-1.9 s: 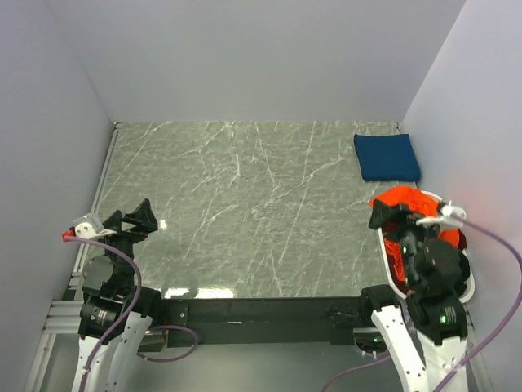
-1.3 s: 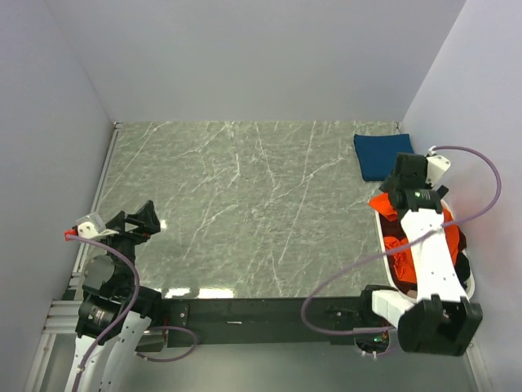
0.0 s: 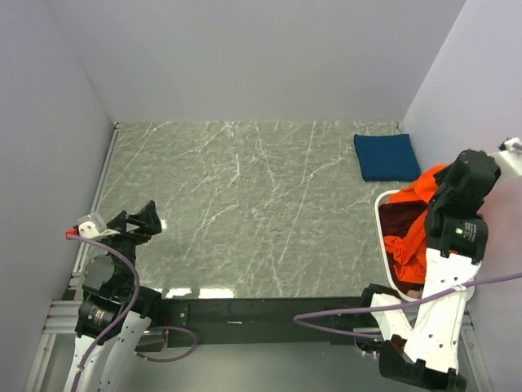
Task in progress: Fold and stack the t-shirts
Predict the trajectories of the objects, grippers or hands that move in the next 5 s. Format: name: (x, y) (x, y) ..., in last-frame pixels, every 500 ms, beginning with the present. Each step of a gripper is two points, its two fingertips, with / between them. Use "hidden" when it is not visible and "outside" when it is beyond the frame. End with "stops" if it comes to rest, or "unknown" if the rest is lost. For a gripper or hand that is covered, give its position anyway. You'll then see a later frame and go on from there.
orange t-shirt: (423, 221) (350, 214) (277, 206) (232, 200) (231, 199) (231, 199) (231, 199) (230, 199) (231, 195) (248, 186) (248, 186)
robot's left gripper: (125, 210)/(151, 200) (128, 210)/(155, 201) (130, 209)/(157, 201) (135, 207)/(162, 199) (158, 205)/(184, 197) (156, 210)/(179, 196) (146, 204)/(171, 191) (146, 204)/(172, 191) (148, 203)/(173, 191) (150, 203)/(175, 191) (153, 204)/(178, 193)
robot's right gripper: (458, 166)/(458, 166) (400, 95)/(400, 95) (245, 131)/(247, 130) (220, 171)/(238, 165) (300, 211)/(312, 211) (299, 227)/(312, 226) (304, 222)/(317, 222) (310, 226)/(312, 226) (314, 146)/(314, 146) (297, 152)/(310, 152) (300, 206)/(308, 209)

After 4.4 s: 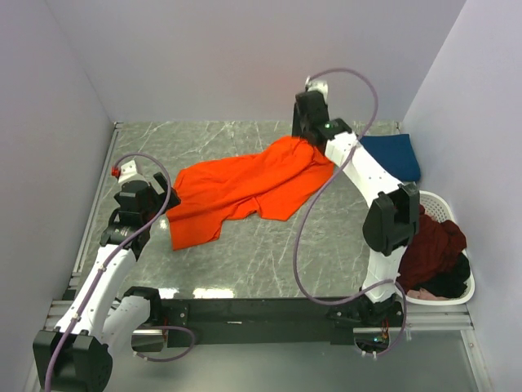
robot's left gripper: (149, 203)/(174, 191) (152, 204)/(178, 192) (153, 204)/(178, 193) (153, 205)/(179, 194) (155, 206)/(180, 195) (157, 207)/(182, 196) stops
robot's right gripper: (298, 130)/(311, 131) (301, 200)/(310, 202) (289, 202)/(296, 208) (299, 205)/(299, 205) (313, 182)/(313, 182) (282, 174)/(292, 174) (296, 184)/(304, 188) (294, 178)/(301, 182) (294, 167)/(301, 171) (296, 172)/(304, 177) (291, 169)/(297, 173)

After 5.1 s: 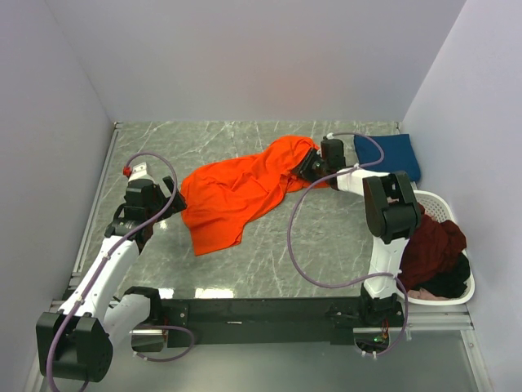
orange t-shirt: (249, 187) (249, 187) (249, 187) (249, 187) (253, 187) (257, 187) (260, 187) (261, 188) (261, 188) (247, 176) (217, 177)
robot's left gripper: (158, 209)/(183, 198) (158, 209)/(183, 198) (158, 209)/(183, 198) (158, 209)/(183, 198) (159, 213)/(184, 201) (172, 233)/(193, 221) (184, 247)/(199, 240) (187, 253)/(200, 248) (195, 250)/(197, 250) (163, 186)/(163, 186) (50, 96)/(50, 96)
robot's right gripper: (292, 172)/(297, 175) (293, 171)/(297, 174) (293, 171)/(296, 174) (294, 175)/(296, 177) (303, 180)/(303, 180) (313, 200)/(313, 200) (316, 210)/(316, 210) (318, 213)/(318, 213) (318, 216)/(318, 216) (324, 201)/(324, 201) (355, 140)/(355, 140)

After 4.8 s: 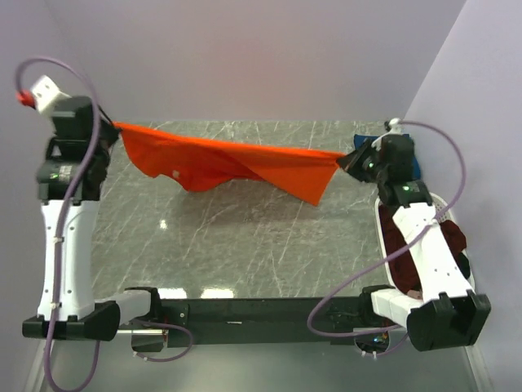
orange t-shirt: (231, 164) (202, 192) (228, 225) (258, 230) (262, 217) (263, 214) (264, 218) (265, 223) stops
robot's left gripper: (105, 124)/(105, 124) outside (120, 114)/(120, 114) (179, 143)/(179, 143) (187, 133)/(187, 133) (184, 143)/(184, 143) (185, 165)/(185, 165) (180, 179)/(180, 179) (187, 211)/(187, 211) (189, 213)/(189, 213) (187, 204)/(187, 204)
robot's right gripper: (339, 160)/(339, 160) (374, 150)/(374, 150) (351, 164)/(351, 164) (333, 176)/(333, 176) (337, 159)/(337, 159) (336, 159)/(336, 159) (339, 163)/(339, 163) (342, 173)/(342, 173) (344, 183)/(344, 183) stops

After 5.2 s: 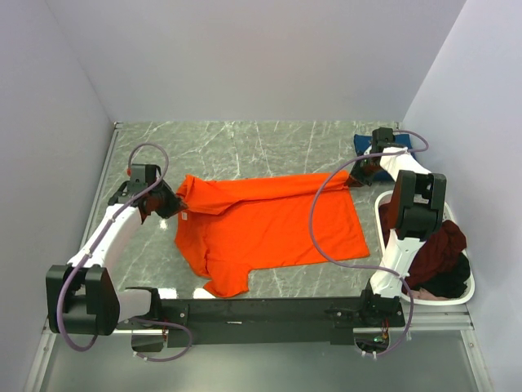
orange t-shirt: (266, 225) (266, 225) (266, 225) (266, 225) (266, 225) (253, 225) (250, 225) (250, 225) (250, 225) (244, 223) (244, 224)
robot's left gripper: (186, 206)/(186, 206) (184, 228)/(189, 223) (173, 194)/(186, 183) (180, 183)/(191, 174) (182, 185)/(186, 182) (160, 189)/(165, 183) (149, 186)/(154, 179) (156, 185)/(161, 178) (160, 185)/(160, 185) (147, 181)/(147, 181) (143, 187)/(147, 182)
robot's right gripper: (346, 185)/(346, 185) (346, 181)/(355, 186) (317, 167)/(327, 170) (305, 179)/(314, 182) (304, 181)/(312, 185) (306, 180)/(313, 184) stops

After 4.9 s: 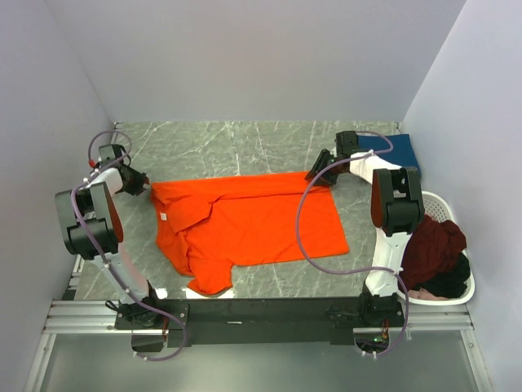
robot's left gripper: (145, 188)/(147, 183) (135, 181)/(152, 164) (157, 199)/(178, 188) (158, 201)/(180, 191) (158, 201)/(180, 191) (158, 201)/(180, 191) (179, 207)/(201, 203) (199, 211)/(218, 214) (202, 212)/(212, 215) (209, 209)/(212, 209) (198, 210)/(221, 213)
robot's right gripper: (306, 178)/(313, 183) (319, 170)/(327, 176) (326, 185)/(332, 192) (325, 185)/(329, 191) (325, 188)/(328, 192) (330, 190)/(331, 191) (317, 184)/(325, 189) (294, 207)/(305, 211) (295, 216)/(306, 220) (297, 215)/(308, 218) (293, 210)/(303, 212)

